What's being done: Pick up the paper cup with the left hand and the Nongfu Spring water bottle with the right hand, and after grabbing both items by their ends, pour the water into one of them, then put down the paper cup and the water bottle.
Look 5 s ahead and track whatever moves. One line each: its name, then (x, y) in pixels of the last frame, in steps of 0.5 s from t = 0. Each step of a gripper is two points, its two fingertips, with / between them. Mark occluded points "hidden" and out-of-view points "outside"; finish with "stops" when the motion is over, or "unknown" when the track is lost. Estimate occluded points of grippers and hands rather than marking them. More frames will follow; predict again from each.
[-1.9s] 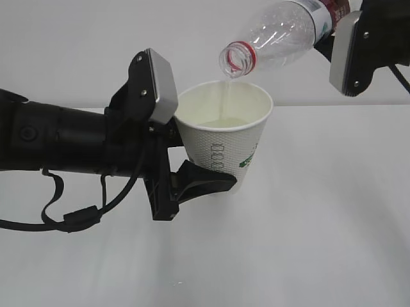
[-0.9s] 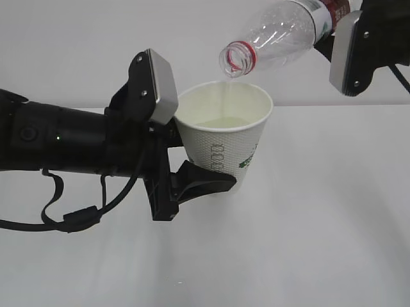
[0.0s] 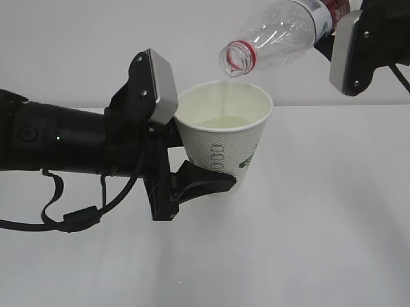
robot's right gripper: (307, 31)/outside (307, 31)/outside (307, 31)/outside (306, 30)/outside (306, 30)/outside (305, 29)/outside (305, 23)/outside stops

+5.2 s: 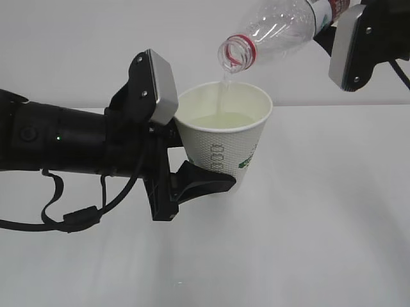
clear water bottle with red label: (295, 22) (295, 22) (296, 18) (296, 13) (297, 8) (306, 4) (314, 3) (323, 1) (336, 11) (354, 44) (372, 71)
robot's right gripper: (305, 21)/outside (305, 21)/outside (306, 21)/outside (305, 22)/outside (302, 22)/outside (299, 21)/outside (297, 18)/outside (304, 23)/outside (313, 56)/(342, 35) (324, 92)/(355, 78) (342, 118)/(374, 109)

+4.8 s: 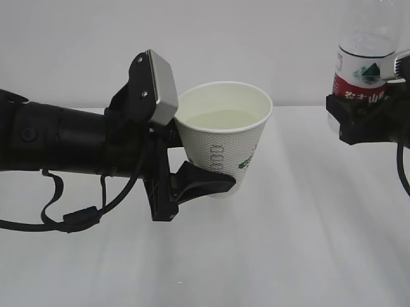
clear water bottle with red label: (364, 63) (380, 81) (381, 96) (366, 106) (353, 110) (342, 112) (333, 113) stops
robot's left gripper: (219, 145)/(230, 178) (219, 145)/(230, 178) (219, 145)/(230, 178) (219, 145)/(230, 178) (219, 145)/(230, 178) (219, 145)/(230, 178) (219, 145)/(230, 178) (220, 145)/(231, 179) (220, 145)/(231, 178) (220, 145)/(231, 178) (223, 165)/(236, 193)
robot's right gripper: (333, 105)/(365, 94) (348, 123)/(382, 114) (344, 135)/(376, 128) (335, 145)/(365, 138) (324, 142)/(353, 136) (314, 142)/(340, 136) (307, 144)/(335, 137) (304, 149)/(336, 142) (314, 148)/(349, 141) (334, 159)/(373, 150) (355, 171)/(394, 162)

